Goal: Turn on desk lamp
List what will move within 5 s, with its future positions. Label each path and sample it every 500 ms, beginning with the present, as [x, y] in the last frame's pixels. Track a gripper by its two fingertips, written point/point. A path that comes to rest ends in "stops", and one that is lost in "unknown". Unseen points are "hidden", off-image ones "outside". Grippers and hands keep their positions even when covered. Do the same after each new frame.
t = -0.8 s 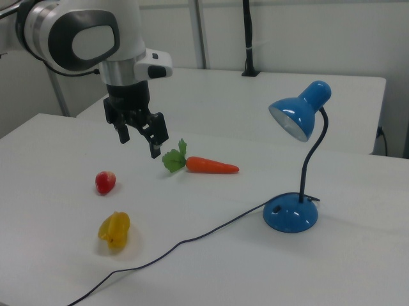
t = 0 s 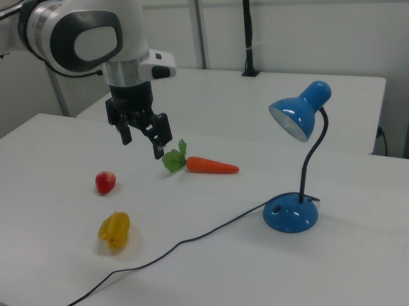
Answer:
gripper: [160, 156]/[130, 144] [155, 158]/[138, 150] [160, 161]/[160, 161] [186, 160]/[186, 160] [219, 169]/[218, 169] [248, 187]/[248, 187] [271, 199]/[271, 199] [278, 202]/[278, 202] [282, 208]/[282, 208] stops

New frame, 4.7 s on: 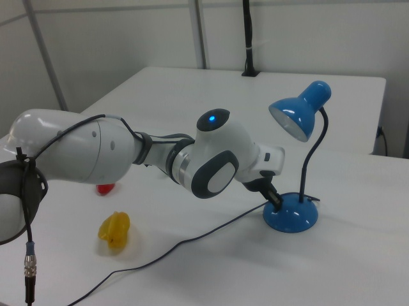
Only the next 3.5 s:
gripper: [280, 205]/[279, 205] [283, 204]/[283, 204] [284, 196]/[283, 196] [242, 173]/[241, 173] [191, 169]/[191, 169] [162, 167]/[160, 166] [166, 166]/[140, 157] [166, 162]/[135, 151]

